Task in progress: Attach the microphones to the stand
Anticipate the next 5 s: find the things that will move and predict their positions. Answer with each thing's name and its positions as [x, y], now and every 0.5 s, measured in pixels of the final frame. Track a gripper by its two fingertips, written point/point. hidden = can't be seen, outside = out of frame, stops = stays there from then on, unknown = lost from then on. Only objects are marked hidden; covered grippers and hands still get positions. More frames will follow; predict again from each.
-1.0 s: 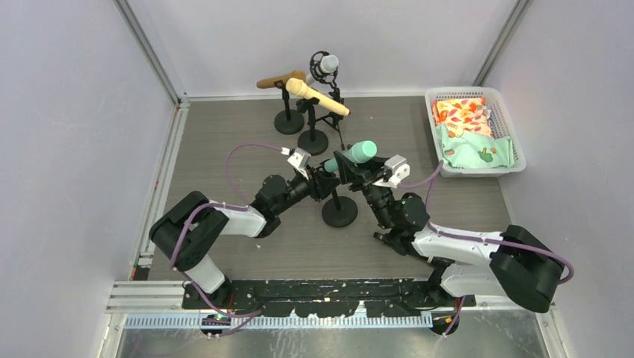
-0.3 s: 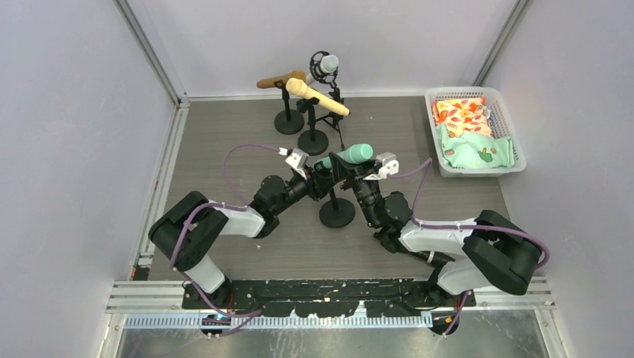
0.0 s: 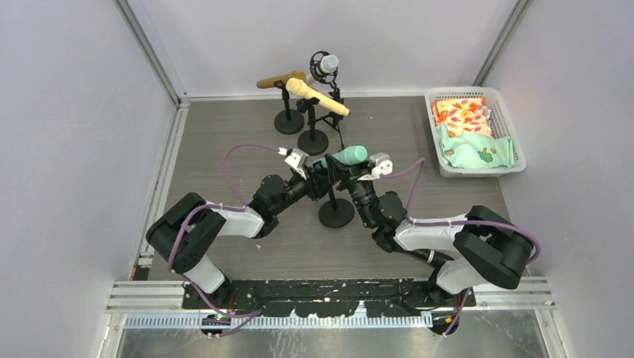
mint green microphone: [343, 158] [340, 161] [340, 167] [343, 176] [343, 183] [342, 184] [342, 183] [340, 180] [340, 177] [338, 175] [332, 179]
black round-base microphone stand: [335, 203] [333, 205] [331, 208] [327, 211] [324, 213] [323, 213] [323, 214] [322, 213] stops
robot's left gripper: [334, 175]/[338, 178] [332, 175]/[337, 178] [335, 181]/[339, 186] [334, 184]/[339, 188] [335, 189]/[339, 194] [334, 188]/[338, 194] [334, 190]/[338, 196] [332, 188]/[336, 193] stops
robot's right gripper: [325, 158]/[335, 154] [318, 162]/[328, 158] [323, 173]/[340, 166] [348, 185]/[371, 176] [343, 180]/[368, 171] [339, 192]/[362, 184] [340, 188]/[354, 183] [337, 183]/[350, 179] [332, 181]/[345, 177] [329, 180]/[343, 176] [338, 176]/[365, 165]

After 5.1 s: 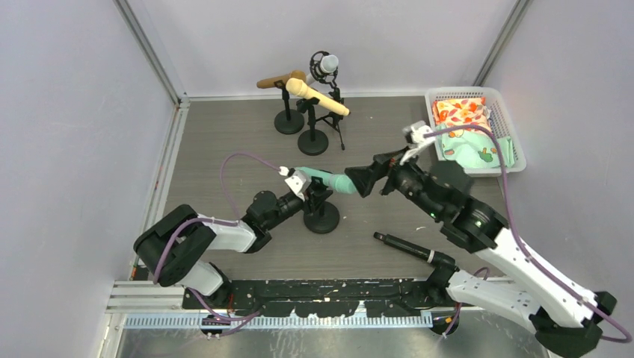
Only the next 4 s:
mint green microphone: [330, 180] [291, 130] [284, 108] [285, 107] [277, 112] stops
black round-base microphone stand: [320, 209] [285, 164] [280, 143] stops
robot's left gripper: [326, 183]/[331, 188] [283, 139]/[289, 142] [278, 117]/[283, 120] [280, 114]/[289, 119] [265, 129]/[287, 139] [264, 159]/[290, 164] [236, 180]/[267, 179] [241, 191]/[271, 188] unknown
robot's right gripper: [347, 168]/[373, 155] [353, 179]/[379, 166] [358, 180]/[384, 168] [358, 183]/[384, 171] [360, 177]/[389, 169] [370, 168]/[398, 169] [398, 160]/[429, 168] [409, 170]/[440, 177] unknown

